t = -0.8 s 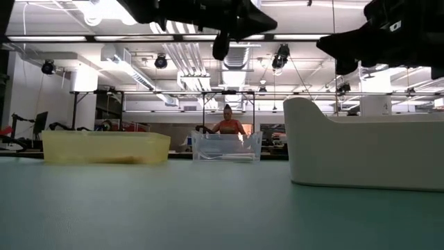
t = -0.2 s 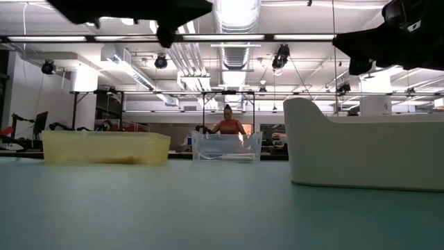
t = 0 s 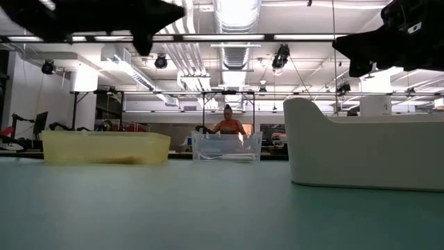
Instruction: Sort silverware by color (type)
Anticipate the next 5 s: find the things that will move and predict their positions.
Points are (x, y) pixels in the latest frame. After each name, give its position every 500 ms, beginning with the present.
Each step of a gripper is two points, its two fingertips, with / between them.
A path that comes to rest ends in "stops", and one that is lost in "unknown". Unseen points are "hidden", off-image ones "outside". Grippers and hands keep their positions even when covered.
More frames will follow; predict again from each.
robot's left gripper: (187, 10)/(187, 10) (139, 21)/(139, 21) (135, 34)/(135, 34) (138, 46)/(138, 46) (141, 56)/(141, 56) (148, 61)/(148, 61) (159, 67)/(159, 67) (190, 59)/(190, 59) (270, 12)/(270, 12) outside (310, 80)/(310, 80)
robot's right gripper: (334, 42)/(332, 44) (336, 42)/(334, 44) (349, 37)/(346, 39) (354, 44)/(351, 46) (351, 54)/(349, 56) (351, 55)/(349, 57) (351, 55)/(349, 57) (351, 55)/(349, 57) (351, 55)/(349, 57) (351, 56)/(349, 58) (351, 65)/(349, 67)

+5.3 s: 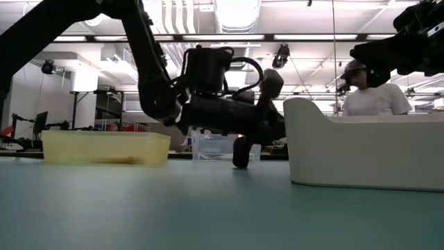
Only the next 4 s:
robot's left gripper: (297, 136)/(297, 136) (312, 101)/(312, 101) (185, 29)/(185, 29) (110, 29)/(110, 29) (102, 66)/(102, 66) (110, 64)/(110, 64) stops

